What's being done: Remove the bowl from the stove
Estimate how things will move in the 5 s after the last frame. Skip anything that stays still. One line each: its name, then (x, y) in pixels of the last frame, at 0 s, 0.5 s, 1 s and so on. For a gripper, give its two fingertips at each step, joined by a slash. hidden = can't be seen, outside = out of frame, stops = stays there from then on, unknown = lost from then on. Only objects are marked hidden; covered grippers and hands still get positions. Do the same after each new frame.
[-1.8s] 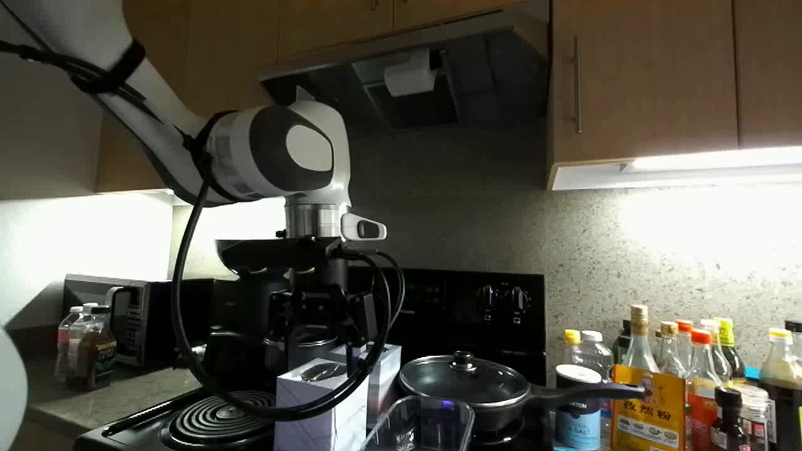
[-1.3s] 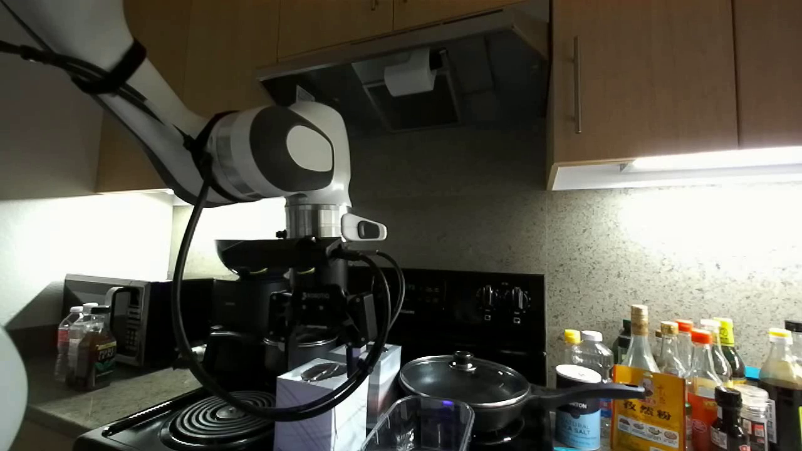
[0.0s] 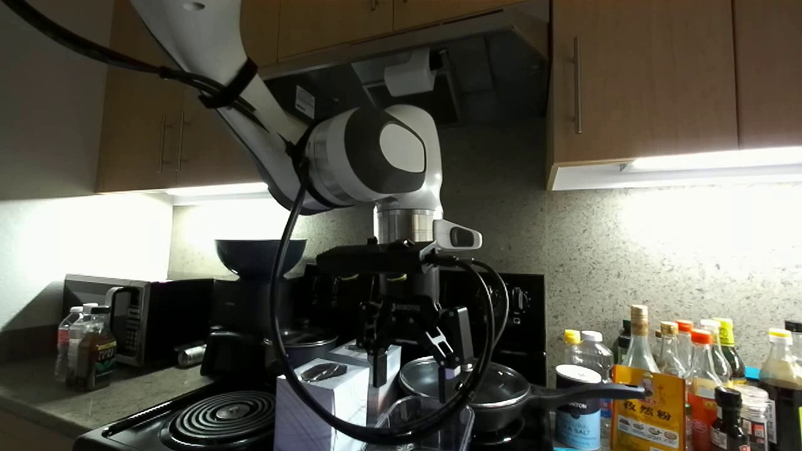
clear plastic bowl: (417, 437) (417, 437) (417, 437) (417, 437) (427, 443) (457, 443) (518, 431) (621, 425) (657, 426) (666, 434) (683, 444)
gripper: (443, 399)/(383, 386) (470, 425)/(406, 410) (493, 446)/(427, 431) outside outside outside outside outside outside outside outside

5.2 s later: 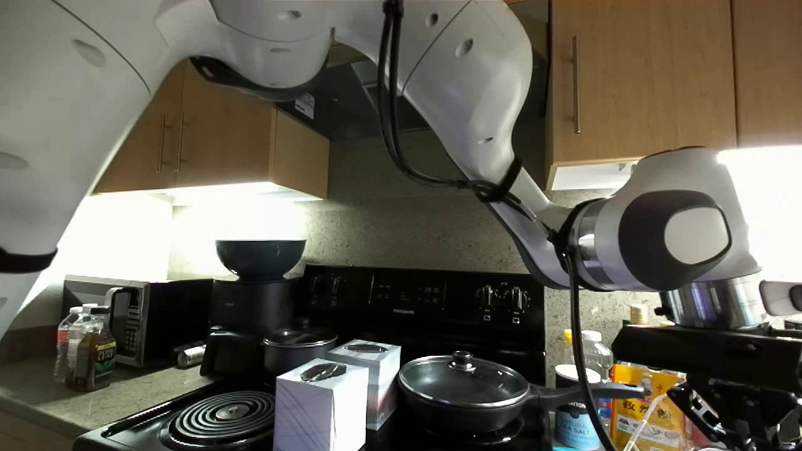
gripper: outside outside outside outside outside outside outside (753, 433)/(657, 414) outside/(600, 431) outside/(601, 447) outside

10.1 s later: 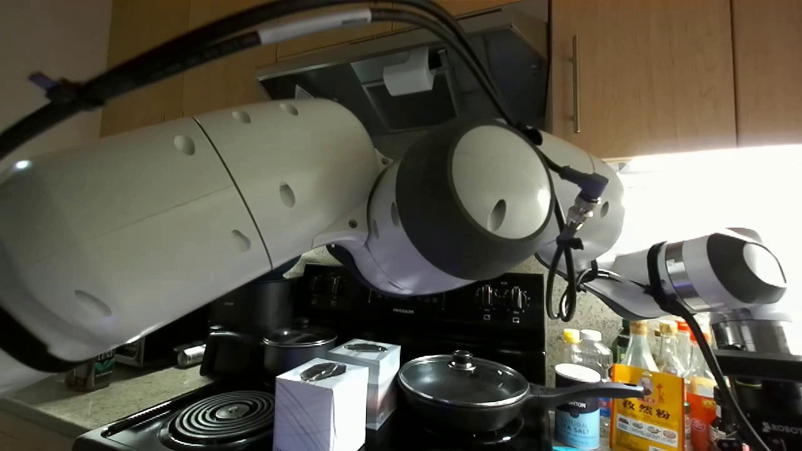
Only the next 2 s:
gripper: outside outside outside outside outside/(710, 363)

